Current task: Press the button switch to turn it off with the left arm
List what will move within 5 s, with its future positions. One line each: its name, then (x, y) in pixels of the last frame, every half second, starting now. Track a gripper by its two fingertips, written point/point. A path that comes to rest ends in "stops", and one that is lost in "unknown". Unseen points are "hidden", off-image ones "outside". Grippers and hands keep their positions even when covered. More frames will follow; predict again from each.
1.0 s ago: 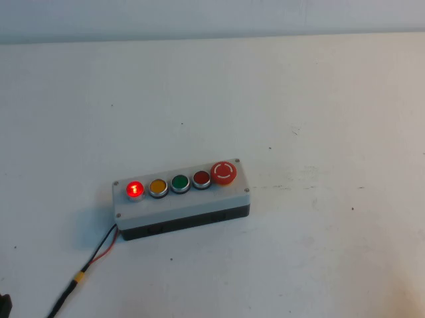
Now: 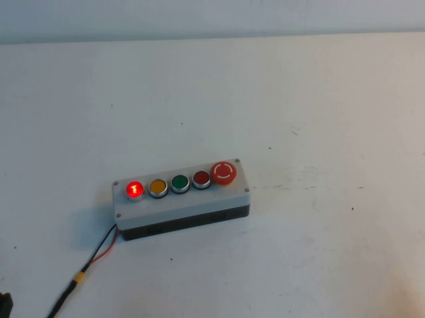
robot's left gripper: (5, 304)/(5, 304) (5, 276)/(5, 276) (4, 258)/(4, 258) (38, 251)/(38, 251) (112, 178)/(112, 178) (132, 185)/(132, 185) (137, 181)/(137, 181) (138, 183)/(138, 183) (99, 143)/(99, 143) (49, 200)/(49, 200) (38, 192)/(38, 192)

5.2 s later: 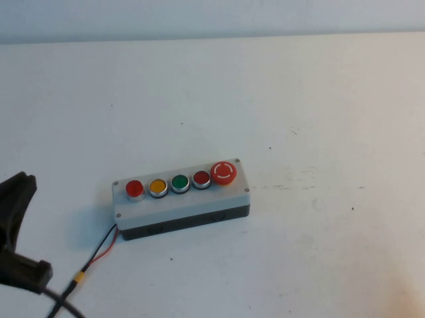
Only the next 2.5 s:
robot's left gripper: (28, 185)/(28, 185) outside (12, 303)/(12, 303) (13, 306)/(13, 306) stops

